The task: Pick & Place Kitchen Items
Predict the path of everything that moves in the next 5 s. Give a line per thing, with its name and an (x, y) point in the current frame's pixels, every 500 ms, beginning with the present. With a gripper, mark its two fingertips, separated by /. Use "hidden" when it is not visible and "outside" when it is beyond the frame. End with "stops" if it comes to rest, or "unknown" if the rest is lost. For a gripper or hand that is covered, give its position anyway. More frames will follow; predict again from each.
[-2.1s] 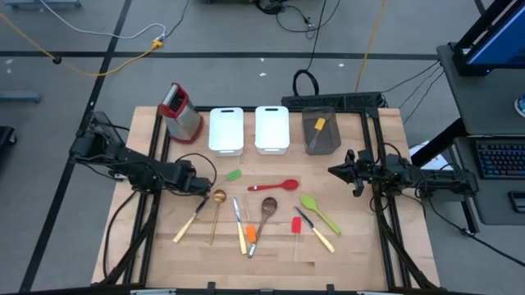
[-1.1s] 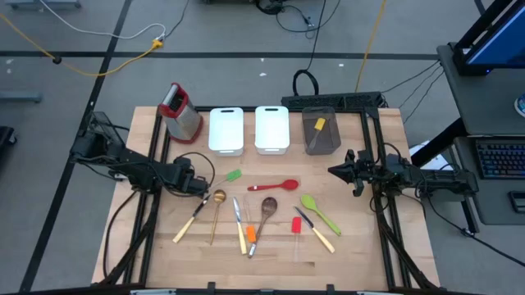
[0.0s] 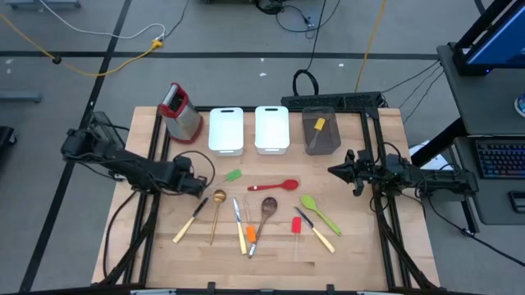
robot's left gripper: (187, 178)/(187, 178) (185, 182)/(185, 182) (184, 185)/(184, 185) (200, 185)/(201, 185) (201, 175)/(209, 178) (179, 157)/(192, 162) (175, 161)/(188, 165) (178, 163)/(191, 166) (178, 168)/(191, 169) stops

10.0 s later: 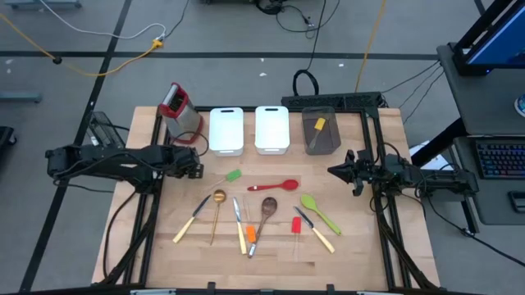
robot's left gripper: (185, 173)/(195, 174) (186, 173)/(195, 174) (190, 172)/(193, 172) (190, 171)/(193, 171) (190, 169)/(193, 170) (191, 170)/(193, 170) (193, 171)/(193, 171) (194, 171)/(194, 171) (189, 188)/(190, 188) (191, 181)/(191, 181) (186, 180)/(191, 182)

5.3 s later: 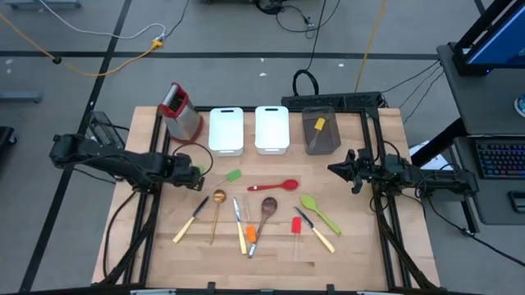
robot's left gripper: (183, 178)/(194, 182) (187, 181)/(196, 186) (193, 183)/(197, 185) (195, 181)/(195, 181) (194, 180)/(195, 180) (194, 180)/(194, 180) (194, 178)/(195, 178) (193, 178)/(193, 178) (190, 177)/(190, 177) stops

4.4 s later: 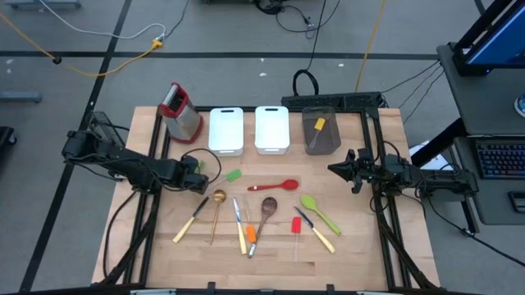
robot's left gripper: (188, 177)/(189, 178) (188, 178)/(191, 180) (186, 178)/(191, 180) (192, 180)/(192, 180) (197, 179)/(197, 179) (197, 178)/(197, 178) (193, 174)/(193, 174) (196, 162)/(202, 164) (191, 164)/(205, 167) stops

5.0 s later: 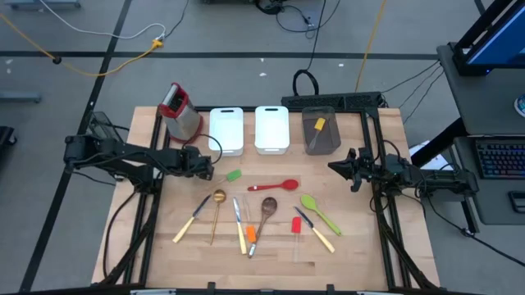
green brush with clear handle: (194, 175) (194, 175) (194, 175) (194, 175) (194, 175) (195, 175) (209, 170) (229, 160) (245, 148) (261, 147) (272, 146)
robot's left gripper: (190, 167)/(204, 170) (191, 167)/(205, 171) (191, 170)/(201, 172) (196, 170)/(198, 171) (197, 172)/(198, 172) (191, 174)/(192, 174) (209, 175)/(210, 176) (233, 151)/(233, 151) (254, 142)/(254, 142) (265, 137)/(265, 138) (279, 136)/(279, 137)
robot's right gripper: (328, 165)/(328, 165) (329, 165)/(329, 165) (328, 165)/(328, 165) (328, 165)/(328, 165) (329, 165)/(329, 165) (329, 165)/(329, 165) (329, 165)/(329, 165) (328, 165)/(328, 165) (332, 161)/(332, 161) (333, 160)/(332, 158) (317, 165)/(315, 160)

